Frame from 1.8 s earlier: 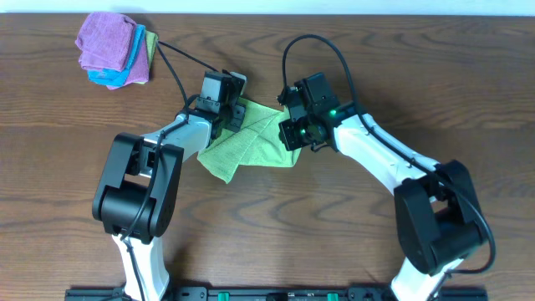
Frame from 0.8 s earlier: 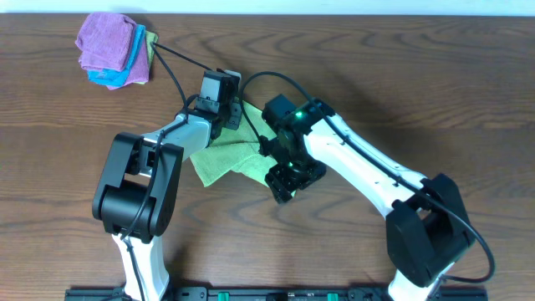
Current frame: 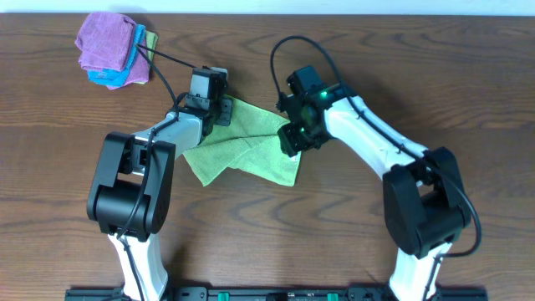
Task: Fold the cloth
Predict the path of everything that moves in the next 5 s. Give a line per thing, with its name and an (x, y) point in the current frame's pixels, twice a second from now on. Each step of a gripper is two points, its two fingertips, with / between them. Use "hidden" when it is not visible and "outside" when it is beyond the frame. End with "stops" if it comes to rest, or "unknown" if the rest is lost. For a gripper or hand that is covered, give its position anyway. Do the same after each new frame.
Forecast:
green cloth: (242, 141) (242, 141) (242, 141) (240, 142) (239, 142) (237, 142) (231, 142) (224, 144) (225, 150) stops
robot's left gripper: (218, 104)/(218, 104) (217, 104)/(218, 104) (217, 104)/(218, 104) (217, 104)/(217, 104) (215, 103)/(216, 103) (213, 103)/(213, 103) (209, 102)/(210, 103) (196, 100)/(197, 100) stops
robot's right gripper: (283, 149)/(301, 142) (284, 149)/(303, 141) (285, 157)/(306, 148) (289, 151)/(303, 146) (292, 152)/(292, 152) (281, 167)/(281, 167) (265, 177)/(265, 177) (276, 202)/(277, 201) (262, 177)/(264, 175) (256, 142)/(256, 142) (257, 141)/(257, 141)

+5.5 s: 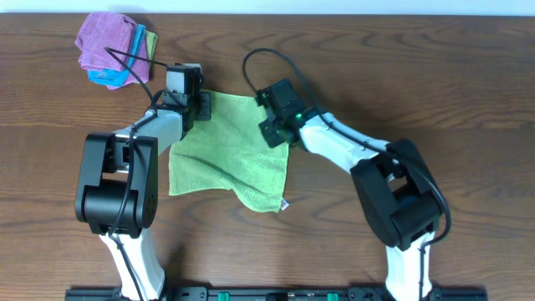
green cloth: (232, 148) (233, 148) (233, 148) (233, 148) (248, 148) (276, 147) (287, 144) stops
robot's left gripper: (197, 100)/(198, 100) (197, 100)/(198, 100) (197, 100)/(198, 100) (197, 100)/(198, 100) (203, 101)/(204, 101) (241, 103)/(241, 103) (240, 94)/(240, 94) (222, 100)/(223, 100) (211, 165)/(212, 165) (226, 177)/(227, 176) (214, 185)/(215, 184)
robot's right gripper: (275, 126)/(275, 126) (294, 112)/(294, 112) (285, 102)/(285, 102) (285, 113)/(285, 113) (293, 116)/(293, 116) (332, 103)/(332, 103) (329, 106)/(339, 104) (336, 103)/(351, 100) (354, 182)/(373, 181) (339, 193)/(352, 197) (347, 186)/(358, 192)

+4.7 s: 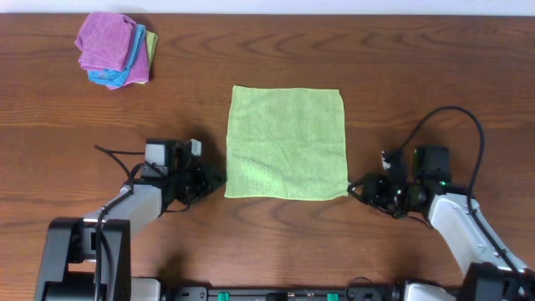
green cloth: (287, 144) (287, 144) (287, 144) (287, 144) (287, 136) (287, 123) (287, 110) stops
robot's left gripper: (224, 179)/(225, 179) (213, 189)/(220, 184) (220, 193)/(231, 186) (234, 190)/(240, 186) (234, 179)/(234, 179) (227, 119)/(228, 119) (235, 85)/(236, 85) (237, 96)/(237, 96) (226, 102)/(239, 98) (226, 78)/(244, 80) (228, 90)/(245, 94)
robot's right gripper: (350, 188)/(362, 194) (343, 183)/(353, 190) (338, 183)/(347, 189) (341, 186)/(346, 189) (336, 176)/(336, 176) (342, 136)/(342, 136) (343, 108)/(343, 108) (345, 116)/(345, 116) (335, 108)/(355, 122) (334, 103)/(352, 113) (330, 109)/(348, 118)

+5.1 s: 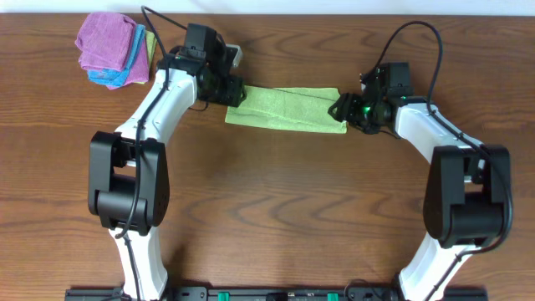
robot's left gripper: (229, 93)/(245, 97) (239, 98)/(247, 100) (241, 102)/(241, 102) (239, 111)/(239, 111) (236, 117)/(236, 117) stops
robot's right gripper: (330, 110)/(348, 119) (330, 110)/(349, 119) (330, 109)/(348, 117) (336, 107)/(352, 116) (333, 107)/(347, 116) (331, 101)/(346, 109) (328, 101)/(343, 109) (325, 88)/(337, 95) (323, 85)/(336, 92) (322, 91)/(335, 99) (338, 91)/(349, 100)

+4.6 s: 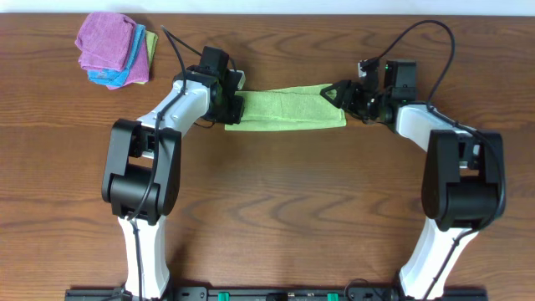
green cloth: (285, 110) (285, 110) (285, 110) (284, 110) (279, 110) (276, 111) (272, 113) (273, 115) (268, 113) (259, 109) (255, 107)
robot's left gripper: (236, 116)/(237, 116) (236, 116)/(237, 116) (236, 116)/(237, 116) (236, 116)/(236, 116) (235, 116)/(236, 116) (237, 116)/(237, 116) (237, 117)/(237, 117) (236, 110)/(237, 110) (150, 73)/(151, 73) (110, 72)/(111, 72) (119, 71)/(120, 71)
robot's right gripper: (323, 91)/(335, 100) (338, 96)/(349, 106) (335, 101)/(350, 112) (327, 100)/(339, 108) (323, 101)/(323, 101) (314, 95)/(314, 95) (305, 105)/(305, 105) (316, 109)/(316, 109) (304, 102)/(304, 102) (259, 98)/(259, 98) (254, 103)/(254, 103)

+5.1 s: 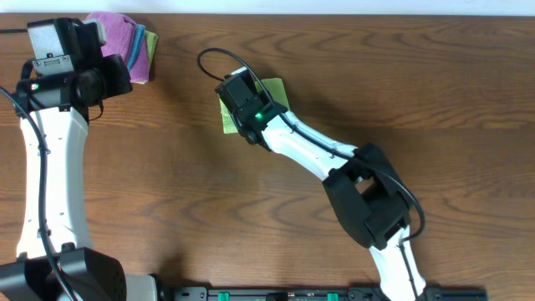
robot's left gripper: (120, 72)/(121, 72) (121, 73)/(122, 73) (127, 87)/(128, 87) (136, 97)/(138, 96) (136, 96)/(139, 96) (128, 97)/(131, 97) (128, 98)/(131, 98) (128, 98)/(131, 97) (128, 98)/(131, 97) (124, 96)/(127, 95) (123, 96)/(127, 95)
robot's right gripper: (253, 104)/(253, 104) (211, 118)/(244, 101) (244, 93)/(273, 79) (232, 121)/(256, 103) (245, 125)/(266, 109) (243, 117)/(262, 102) (241, 116)/(259, 103) (240, 120)/(257, 108) (247, 115)/(247, 115) (232, 108)/(232, 108) (219, 121)/(244, 102)

